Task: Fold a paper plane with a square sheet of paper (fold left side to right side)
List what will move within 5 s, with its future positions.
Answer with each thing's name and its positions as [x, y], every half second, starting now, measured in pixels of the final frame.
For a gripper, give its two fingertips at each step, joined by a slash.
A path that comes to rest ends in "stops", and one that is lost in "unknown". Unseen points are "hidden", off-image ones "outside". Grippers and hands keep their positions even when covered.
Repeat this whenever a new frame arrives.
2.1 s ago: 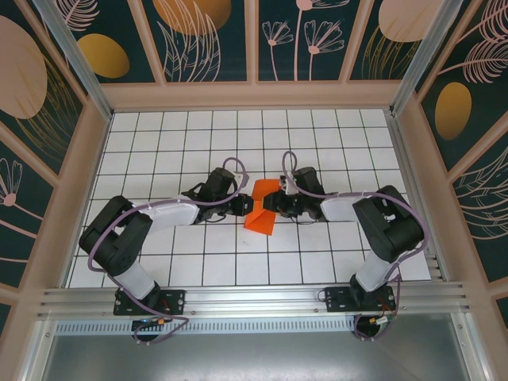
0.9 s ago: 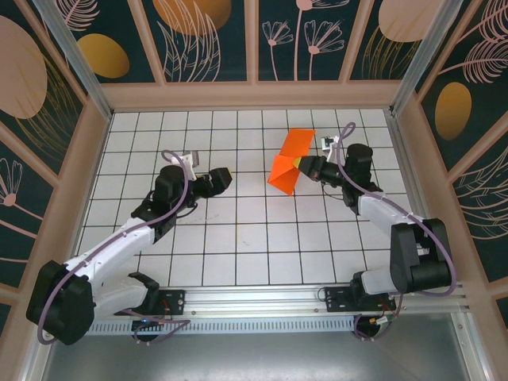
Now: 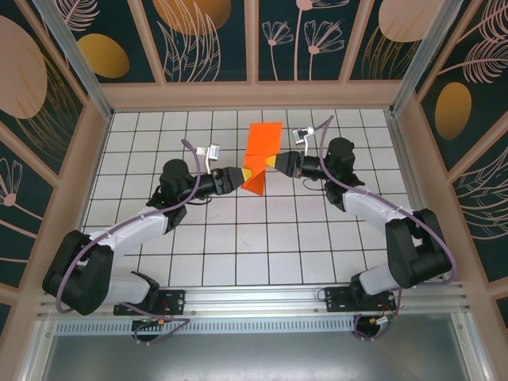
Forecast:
orange paper sheet: [261, 156] [259, 155] [258, 154] [256, 165] [255, 178] [254, 192] stops
robot's left gripper: [244, 174]/[250, 173] [247, 173]/[249, 173] [249, 173]/[250, 173] [233, 188]/[234, 188] [248, 195]/[249, 196] [262, 203]/[273, 210] [240, 180]/[257, 183] [214, 178]/[235, 175] [207, 179]/[229, 177] [206, 182]/[229, 180] [210, 191]/[230, 183]
robot's right gripper: [267, 160]/[267, 160] [265, 160]/[265, 160] [282, 160]/[286, 162] [328, 181]/[338, 188] [327, 187]/[338, 195] [328, 189]/[338, 196] [300, 192]/[310, 198] [265, 175]/[278, 181] [255, 174]/[271, 180] [254, 174]/[270, 177] [254, 178]/[259, 179]

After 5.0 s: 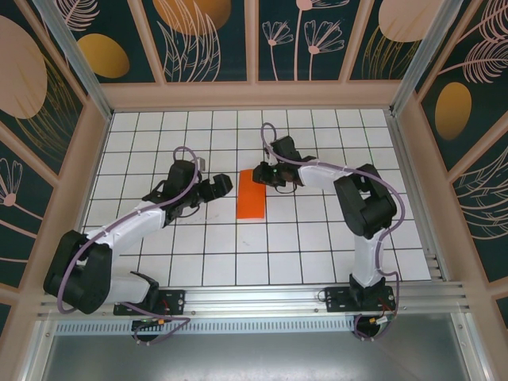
robot's left gripper: [210, 191]/[229, 183] [217, 194]/[235, 186] [225, 195]/[240, 188] [231, 195]/[243, 189] [237, 197]/[249, 191] [238, 198]/[252, 192] [235, 199]/[249, 193] [239, 199]/[251, 195] [240, 196]/[251, 192] [242, 195]/[247, 193] [242, 201]/[243, 201]
robot's right gripper: [254, 178]/[259, 179] [257, 182]/[261, 183] [260, 186]/[262, 186] [261, 186]/[262, 186] [261, 186]/[262, 187] [261, 186]/[262, 187] [261, 186]/[262, 187] [261, 186]/[262, 187] [261, 186]/[262, 187] [260, 186]/[262, 187] [261, 184]/[269, 185]

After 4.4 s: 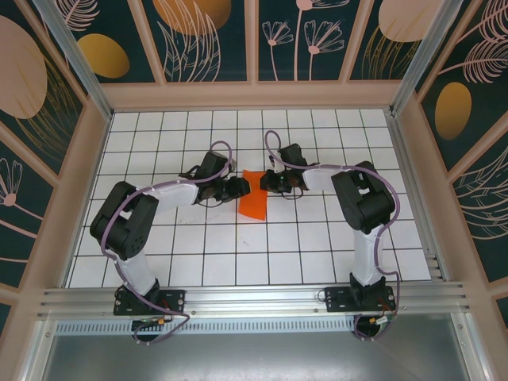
robot's left gripper: [242, 194]/[249, 191] [242, 200]/[243, 200] [244, 201]/[244, 201] [245, 200]/[245, 199] [245, 200]/[245, 200] [243, 201]/[245, 200] [226, 187]/[236, 182] [247, 178]/[254, 175] [250, 184]/[256, 182] stops
robot's right gripper: [261, 186]/[262, 187] [258, 185]/[265, 186] [254, 209]/[269, 201] [244, 227]/[259, 211] [242, 218]/[251, 206] [246, 212]/[246, 212] [246, 210]/[247, 210] [246, 211]/[247, 211] [246, 212]/[246, 212] [252, 205]/[252, 205] [258, 201]/[258, 201]

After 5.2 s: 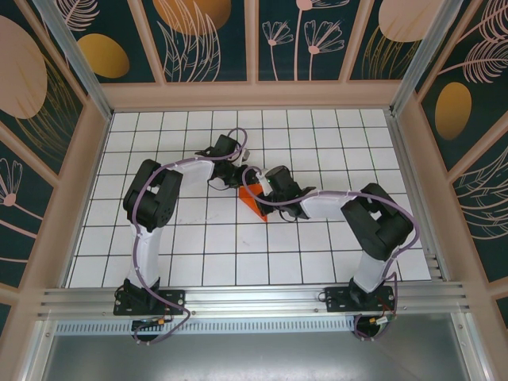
robot's left gripper: [250, 184]/[256, 182] [250, 184]/[256, 182] [250, 184]/[256, 182] [250, 184]/[256, 182] [250, 184]/[256, 182] [248, 180]/[256, 178] [241, 174]/[247, 173] [250, 190]/[255, 189] [251, 198]/[255, 196] [249, 201]/[253, 200] [249, 201]/[253, 200]

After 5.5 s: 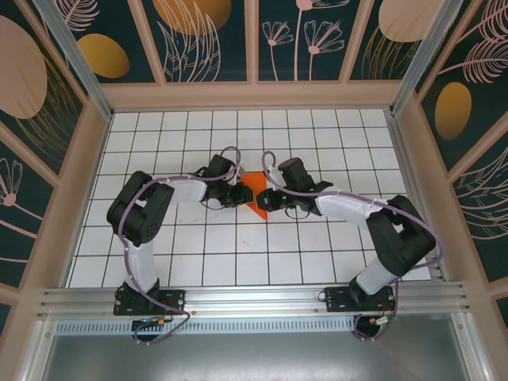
robot's left gripper: [249, 202]/[253, 200] [249, 201]/[253, 200] [249, 201]/[253, 200] [248, 201]/[253, 199] [250, 198]/[255, 196] [257, 205]/[262, 204] [258, 207]/[262, 205] [257, 207]/[261, 206] [254, 206]/[259, 204] [246, 199]/[252, 197] [235, 190]/[243, 188]
robot's right gripper: [257, 202]/[260, 201] [257, 214]/[261, 214] [259, 217]/[262, 217] stops

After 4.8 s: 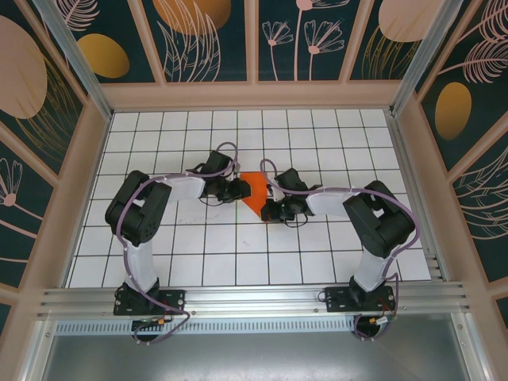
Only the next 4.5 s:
robot's left gripper: [242, 196]/[249, 194] [224, 181]/[234, 179] [237, 187]/[245, 185] [247, 199]/[253, 197] stops

